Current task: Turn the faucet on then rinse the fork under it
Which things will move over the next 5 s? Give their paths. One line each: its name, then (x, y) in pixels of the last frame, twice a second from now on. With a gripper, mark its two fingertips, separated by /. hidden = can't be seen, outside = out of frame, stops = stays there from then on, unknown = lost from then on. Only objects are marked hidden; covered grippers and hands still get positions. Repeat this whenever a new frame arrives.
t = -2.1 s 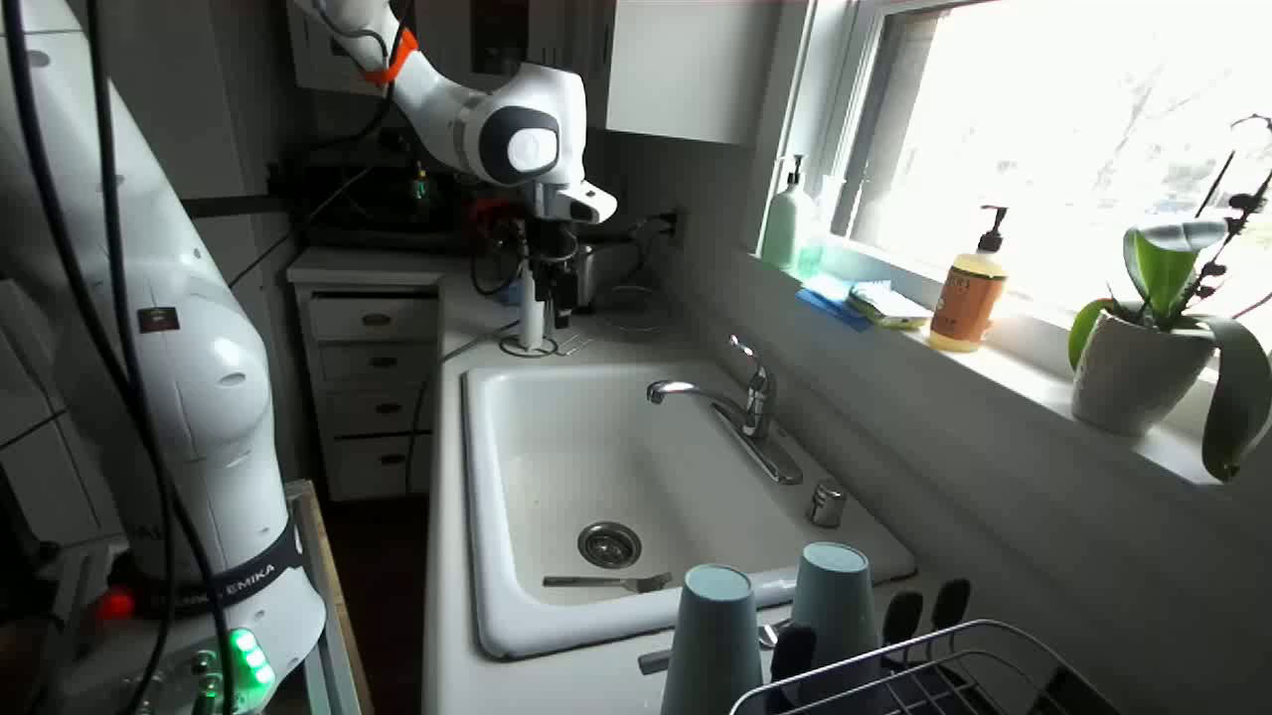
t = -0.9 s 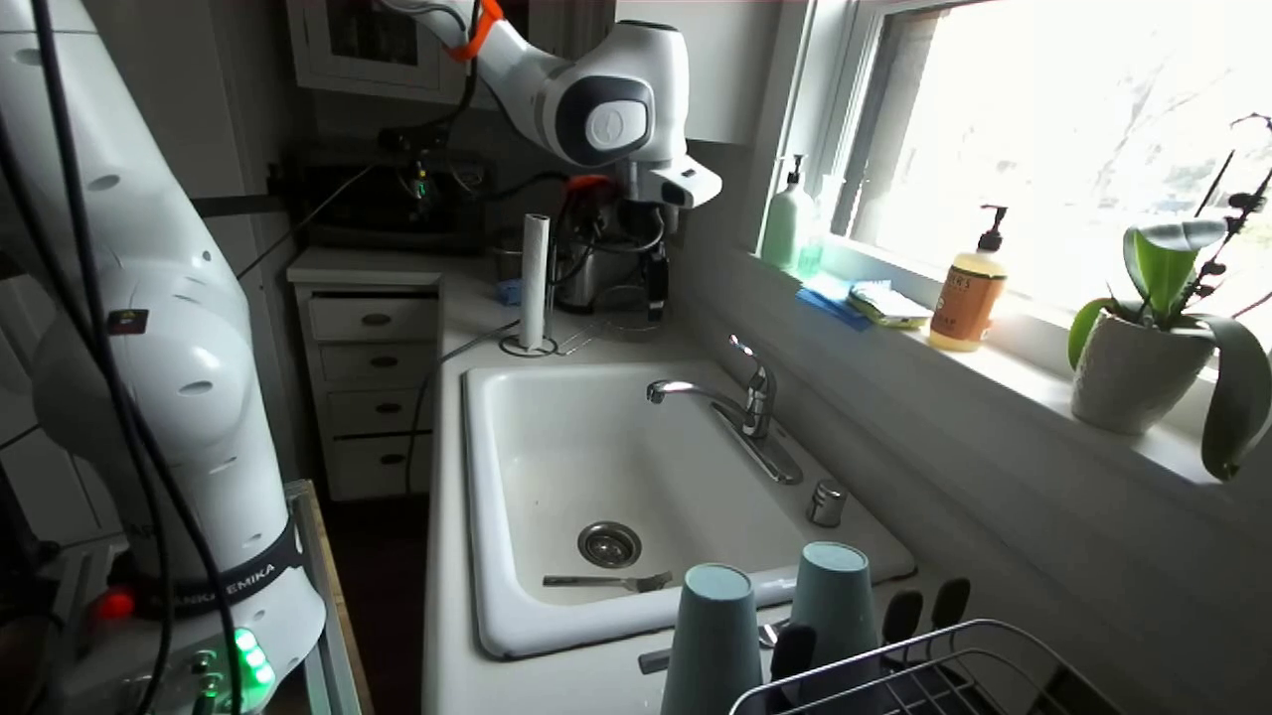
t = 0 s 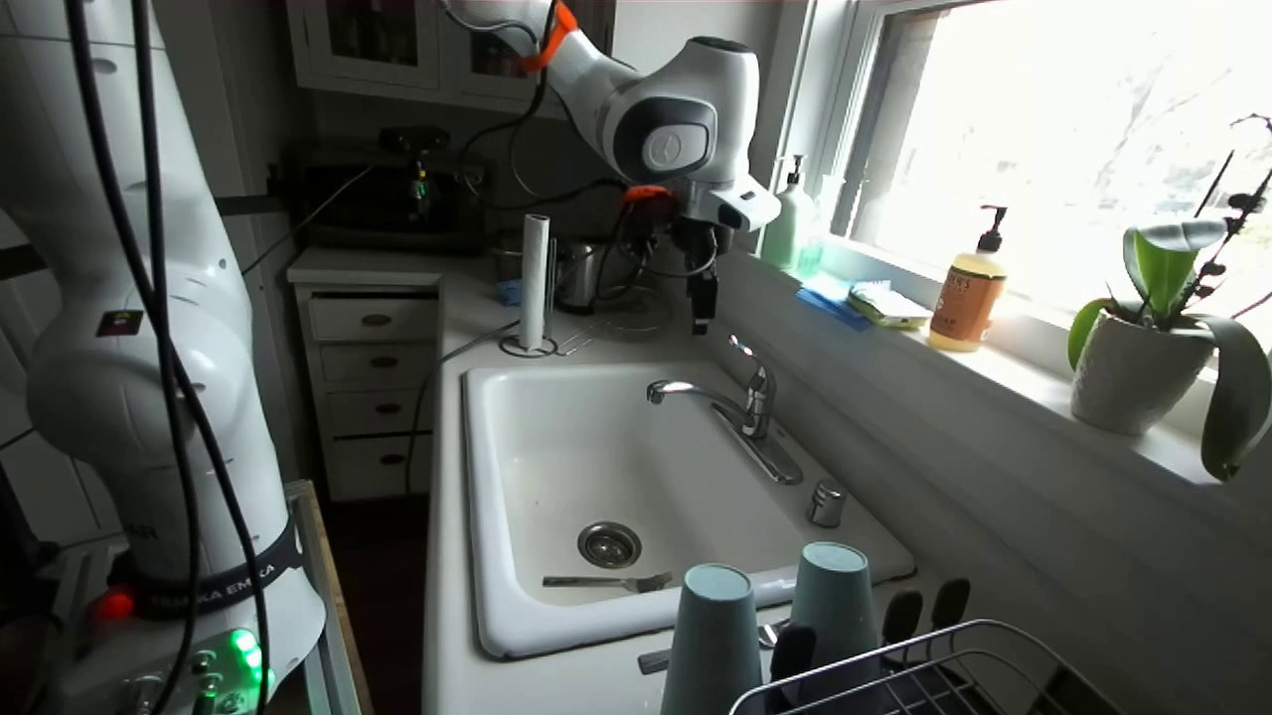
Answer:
gripper: (699, 332)/(694, 298) (724, 354)/(719, 315) (739, 357)/(736, 318) (742, 361)/(743, 322) (743, 361)/(749, 320) (744, 360)/(753, 318) (749, 357)/(759, 314) (749, 357)/(760, 314) (750, 356)/(761, 313) (753, 354)/(764, 311) (767, 350)/(773, 311)

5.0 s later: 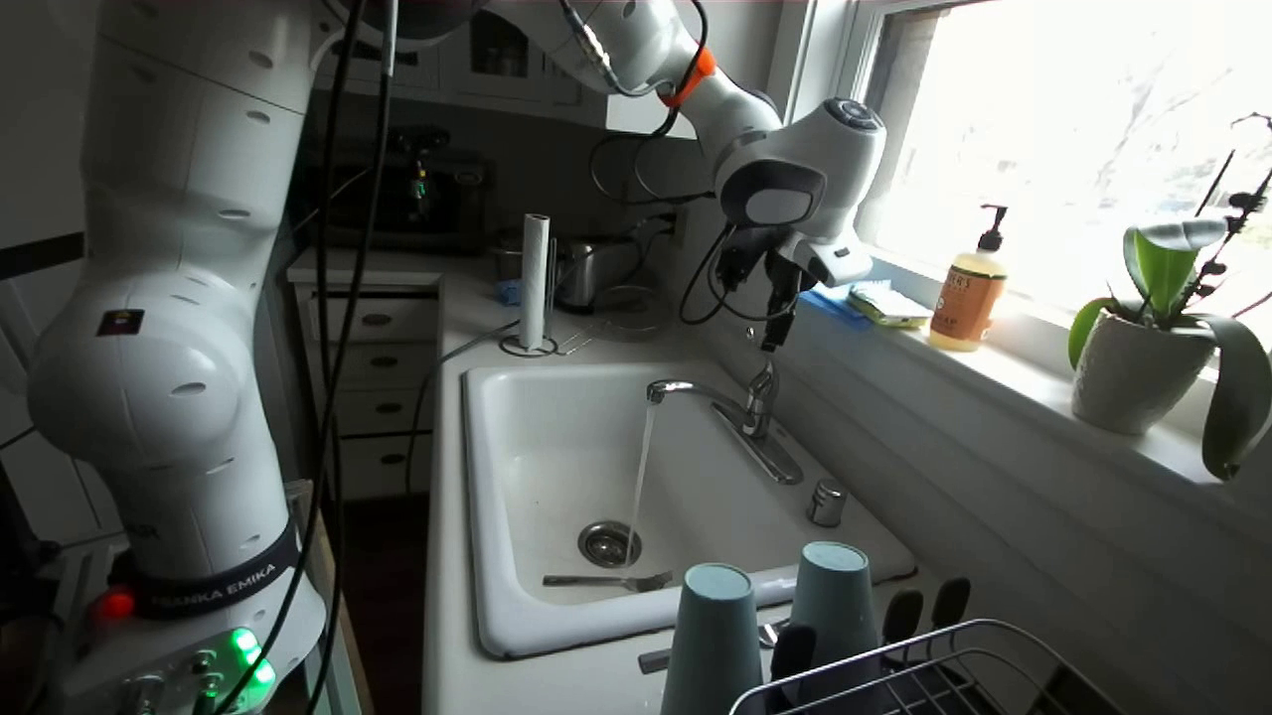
gripper: (767, 350)/(773, 311) (757, 382)/(756, 351) (717, 420)/(709, 391) (709, 452)/(706, 418) (704, 462)/(702, 428) (700, 522)/(703, 479) (675, 563)/(694, 517) (672, 615)/(705, 561) (678, 622)/(712, 569) (675, 632)/(715, 583) (680, 647)/(724, 604)

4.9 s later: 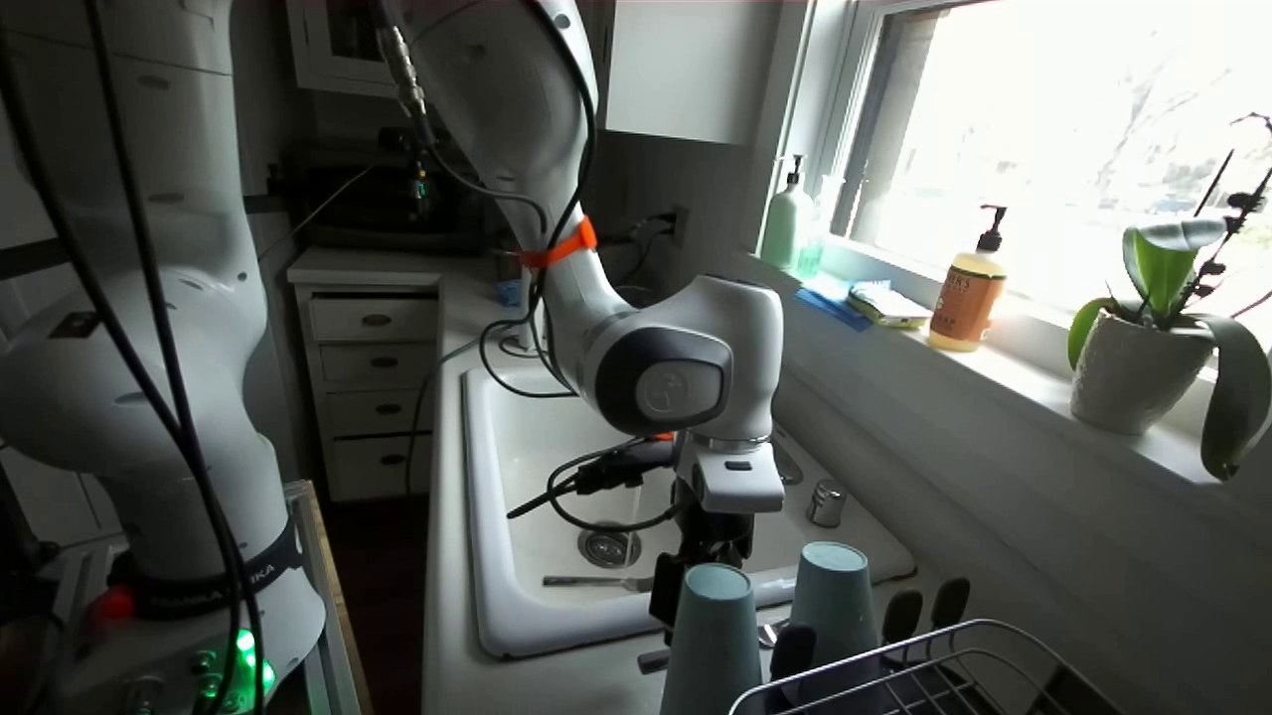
gripper: (678, 643)/(722, 600) (676, 649)/(719, 609) (680, 663)/(725, 625) (681, 670)/(724, 634) (692, 666)/(725, 638) (693, 666)/(725, 638) (688, 668)/(731, 633) (706, 661)/(725, 645) (719, 657)/(719, 657) (757, 670)/(757, 670) (761, 660)/(774, 643)

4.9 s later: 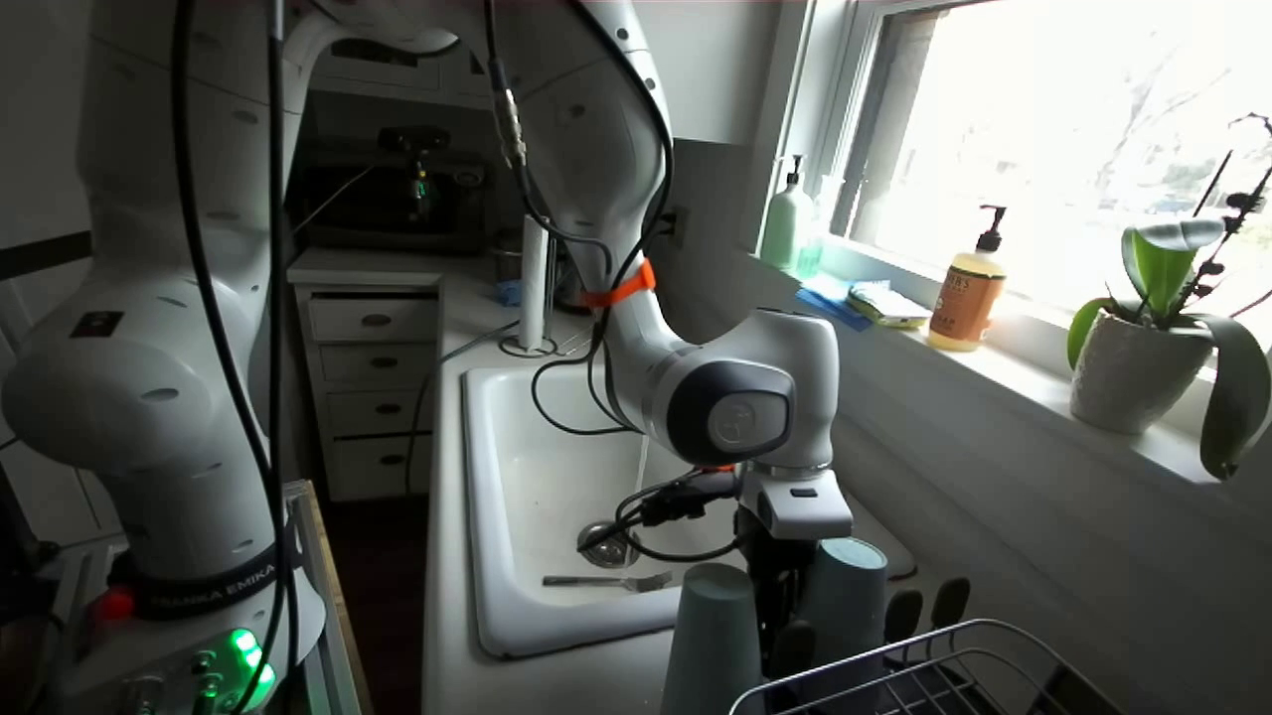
silver fork: hidden hidden (767, 653) (767, 653) (767, 653) (767, 653) (767, 653) (769, 652) (795, 638) (800, 624) (806, 603)
gripper: (764, 671)/(773, 660) (758, 659)/(778, 624) (758, 652)/(777, 604) (760, 654)/(778, 607) (760, 640)/(789, 597) (753, 626)/(798, 592) (747, 624)/(806, 603) (757, 633)/(802, 619) (787, 626)/(801, 621) stops

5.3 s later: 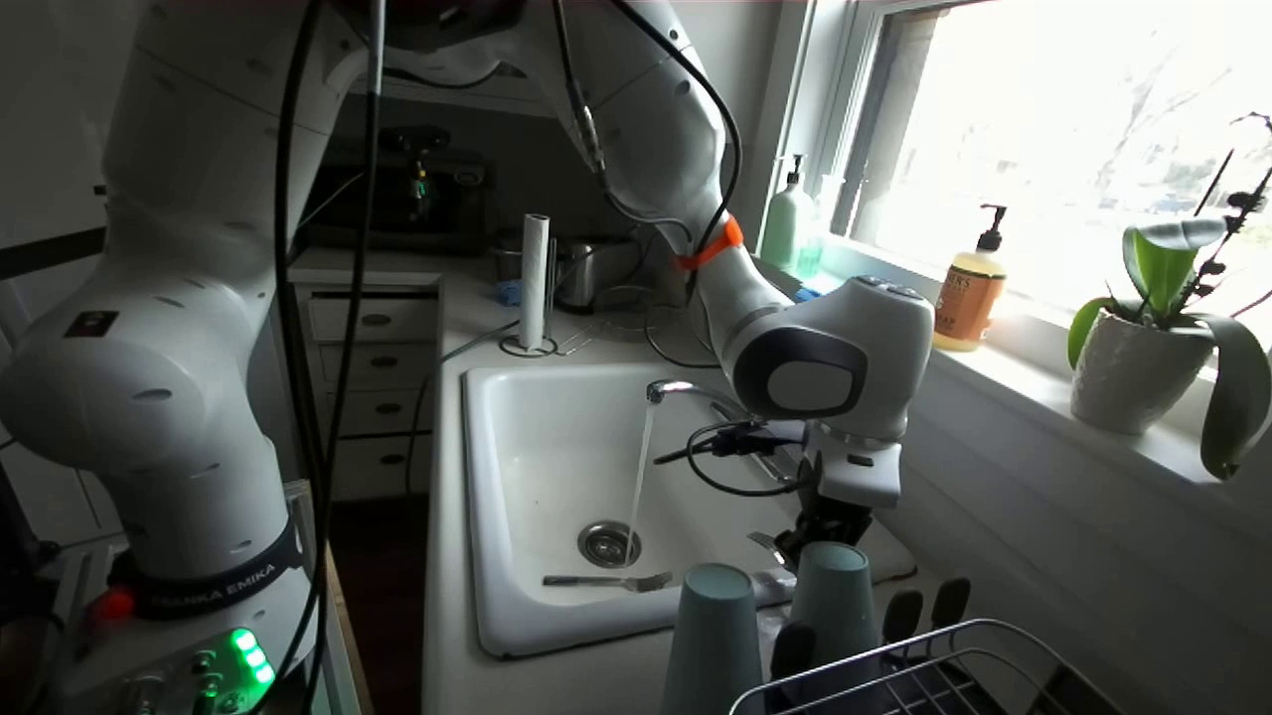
silver fork: (813, 584) (795, 537) (765, 505) (740, 493) (723, 481) (702, 468) (693, 463) (700, 465) (708, 467) (691, 465) (695, 465)
gripper: (804, 595)/(810, 592) (796, 542)/(801, 539) (759, 513)/(763, 510) (745, 505)/(749, 502) (716, 484)/(719, 481) (696, 470)/(698, 467) (683, 466)/(686, 463) (694, 469)/(697, 466) (699, 470)/(702, 467) (682, 470)/(685, 468) (686, 463)/(689, 461)

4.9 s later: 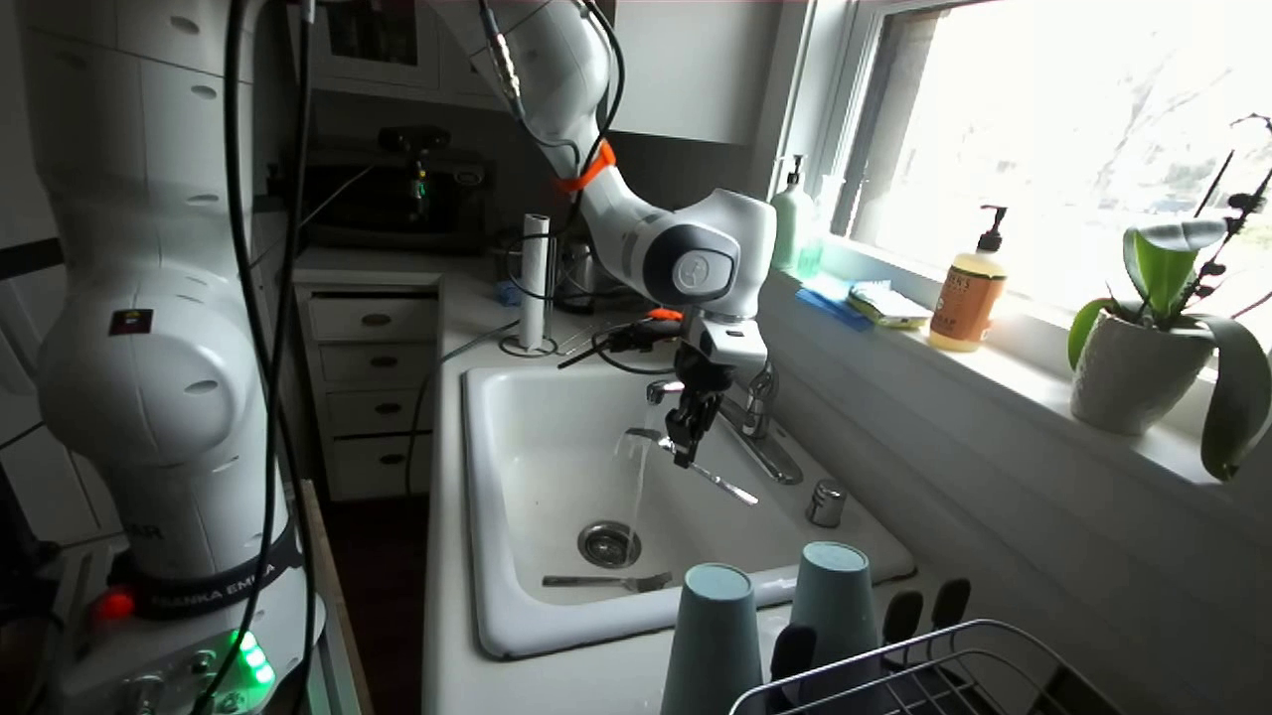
silver fork: (690, 461) (708, 476) (725, 508) (727, 517) (718, 545) (701, 585) (686, 620) (678, 649) stops
gripper: (683, 464)/(686, 462) (701, 478)/(704, 475) (727, 518)/(729, 515) (730, 527)/(731, 523) (723, 551)/(724, 547) (699, 590)/(698, 585) (687, 626)/(685, 620) (690, 640)/(683, 623) (706, 642)/(686, 600) (724, 576)/(708, 526) (714, 502)/(724, 453)

